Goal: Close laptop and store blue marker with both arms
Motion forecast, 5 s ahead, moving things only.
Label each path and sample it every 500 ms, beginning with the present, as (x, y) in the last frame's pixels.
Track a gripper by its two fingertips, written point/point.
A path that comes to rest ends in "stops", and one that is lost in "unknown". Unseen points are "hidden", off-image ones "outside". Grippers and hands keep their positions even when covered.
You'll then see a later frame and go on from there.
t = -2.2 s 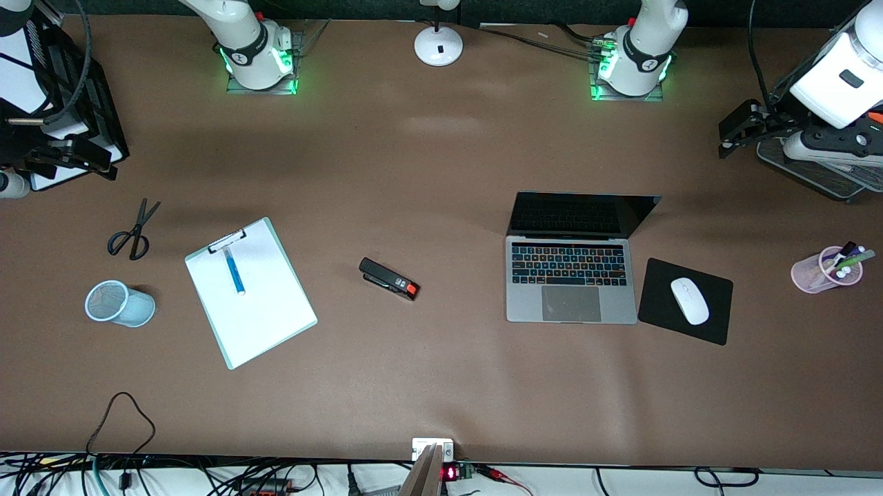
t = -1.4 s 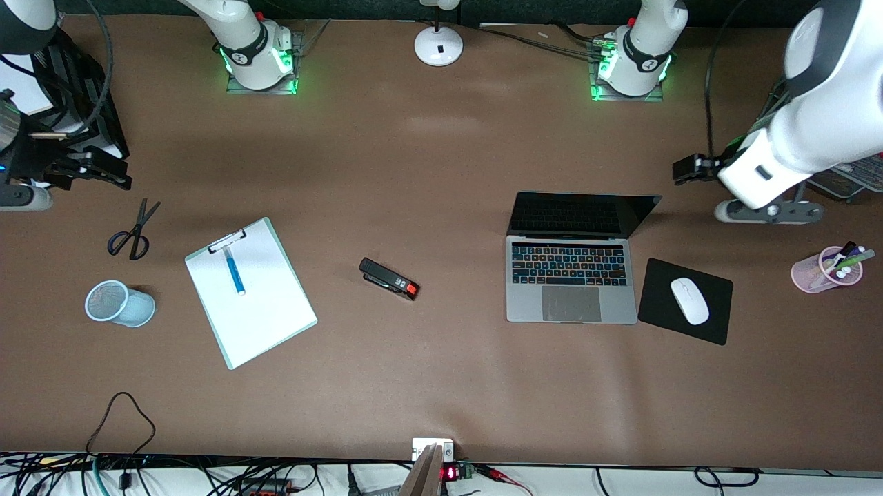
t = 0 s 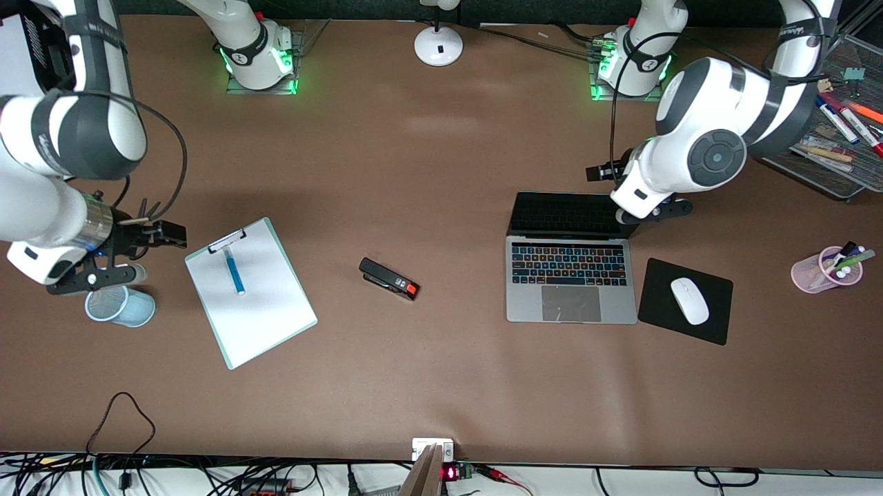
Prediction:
silver laptop: (574, 258) (573, 259) (573, 261) (573, 264) (573, 274) stops
robot's left gripper: (594, 174)/(636, 166) (577, 183)/(617, 178) (570, 186)/(610, 184) (562, 202)/(602, 201) (559, 226)/(598, 225) (552, 254)/(589, 252) (550, 276)/(586, 275) (548, 285)/(583, 285) (547, 288)/(581, 289) (561, 300)/(597, 300) (609, 295)/(651, 292)
robot's right gripper: (134, 252)/(181, 244) (161, 276)/(204, 264) (192, 293)/(231, 279) (204, 300)/(240, 283) (215, 302)/(248, 286) (217, 300)/(246, 286) (221, 298)/(247, 285) (225, 295)/(246, 285) stops

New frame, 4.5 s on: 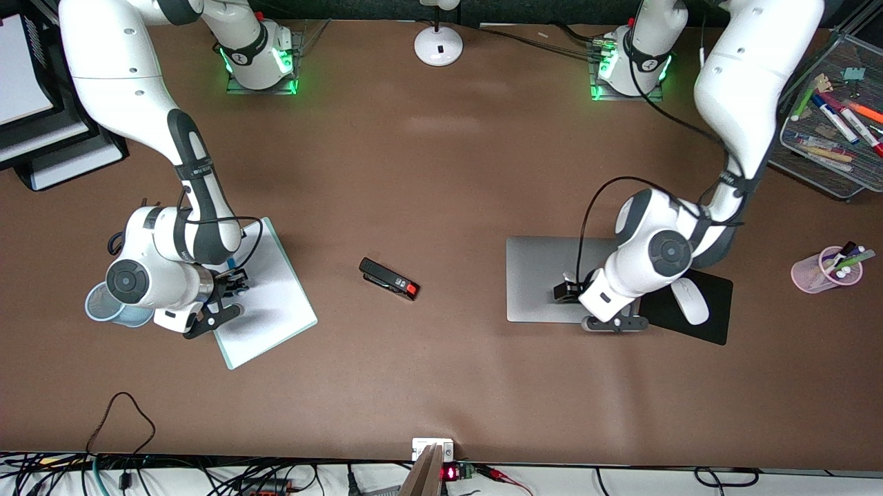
blue marker: (233, 270) (232, 270) (225, 273) (203, 283) (181, 292) (148, 312) (124, 319) (115, 307) (111, 290) (108, 281) (107, 277)
robot's left gripper: (558, 299)/(595, 299) (604, 296)/(645, 293) (641, 276)/(686, 271) (669, 267)/(719, 260) (692, 251)/(746, 243) (715, 196)/(777, 191) (720, 176)/(782, 173) (732, 166)/(796, 166) (732, 165)/(796, 164) (735, 160)/(800, 160) (739, 150)/(804, 153)
robot's right gripper: (229, 293)/(244, 286) (230, 292)/(240, 287) (227, 292)/(233, 289) (220, 304)/(226, 301) (189, 319)/(197, 315) (156, 328)/(164, 323) (131, 333)/(139, 325) (125, 317)/(130, 308) (130, 294)/(132, 286) (119, 278)/(121, 269) (117, 275)/(118, 267)

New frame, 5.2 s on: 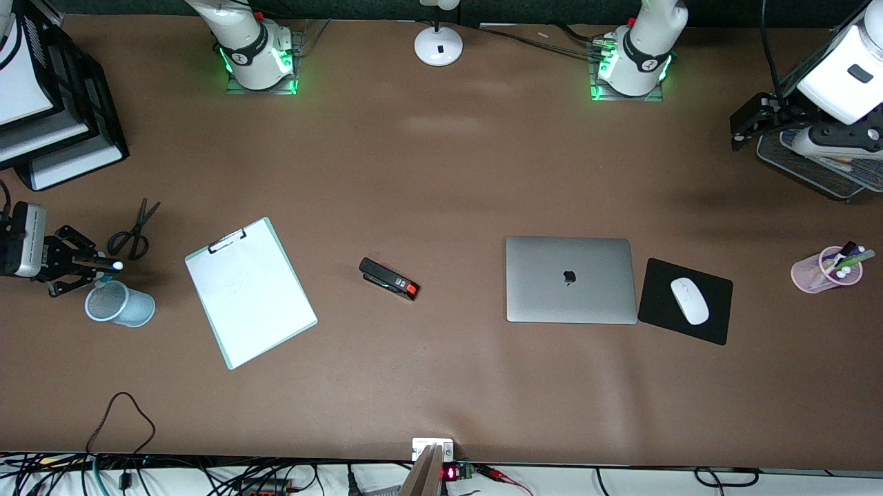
blue marker: (106, 276) (108, 280) (110, 287) (109, 289) (109, 290) (109, 291) (110, 293) (113, 298) stops
robot's left gripper: (734, 148)/(797, 151) (734, 146)/(797, 149) (724, 148)/(784, 153) (722, 153)/(782, 157) (723, 155)/(782, 160) stops
robot's right gripper: (118, 272)/(118, 264) (118, 274)/(117, 267) (121, 277)/(121, 270) (118, 280)/(118, 273) (120, 279)/(119, 272) (114, 280)/(114, 273) (117, 284)/(117, 277) (123, 288)/(123, 280) (106, 303)/(109, 268) (79, 298)/(88, 253) (74, 276)/(91, 229)

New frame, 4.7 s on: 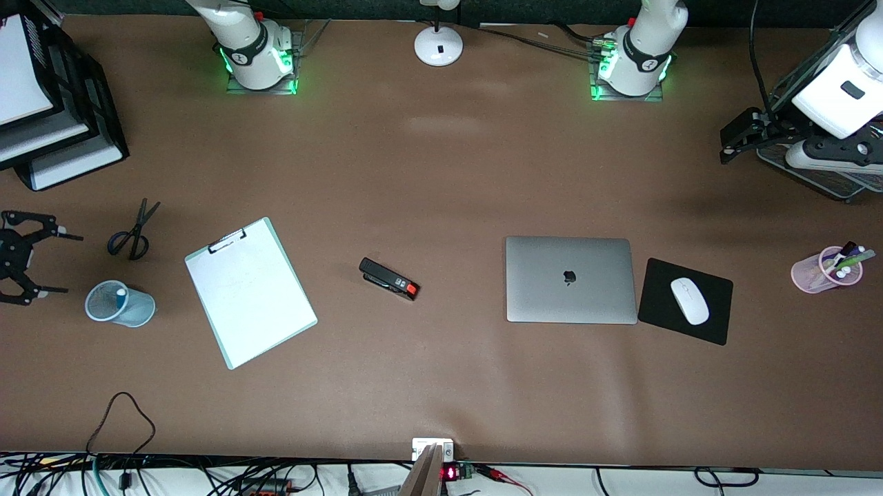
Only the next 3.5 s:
robot's right gripper: (69, 288)/(82, 241) (87, 266)/(109, 221) (91, 245)/(126, 210) (90, 228)/(137, 211) (44, 198)/(101, 196) (23, 186)/(82, 187) (35, 170)/(92, 172) (36, 162)/(93, 165)

